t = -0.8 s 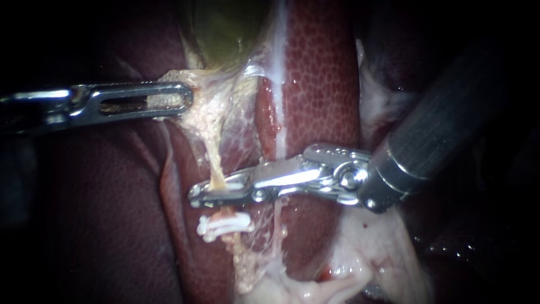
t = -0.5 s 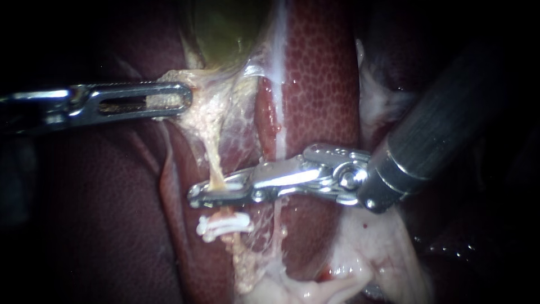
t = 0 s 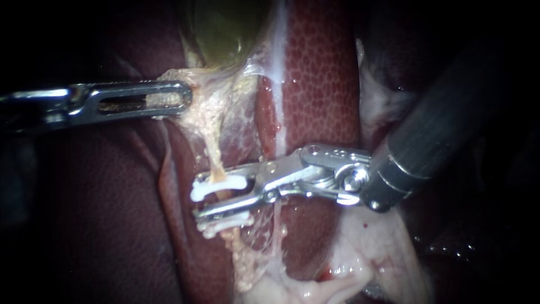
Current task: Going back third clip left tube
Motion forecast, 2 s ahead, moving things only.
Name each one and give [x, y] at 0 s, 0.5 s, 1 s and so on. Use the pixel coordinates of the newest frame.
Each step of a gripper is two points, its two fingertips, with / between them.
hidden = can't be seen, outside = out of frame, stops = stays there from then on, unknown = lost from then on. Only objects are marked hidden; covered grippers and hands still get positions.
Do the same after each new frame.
white surgical clip: [219, 186] [213, 182] [220, 183] [227, 185] [235, 187]
pale gallbladder duct: [216, 171] [213, 171] [220, 173] [227, 175] [235, 177]
left gripper: [192, 96]/[189, 91] [191, 96]/[188, 91] [201, 99]/[198, 94] [210, 101]/[207, 96] [220, 104]/[217, 99]
right gripper: [195, 180]/[196, 216] [208, 166]/[211, 210] [249, 157]/[252, 205] [290, 148]/[294, 200] [331, 139]/[335, 195]

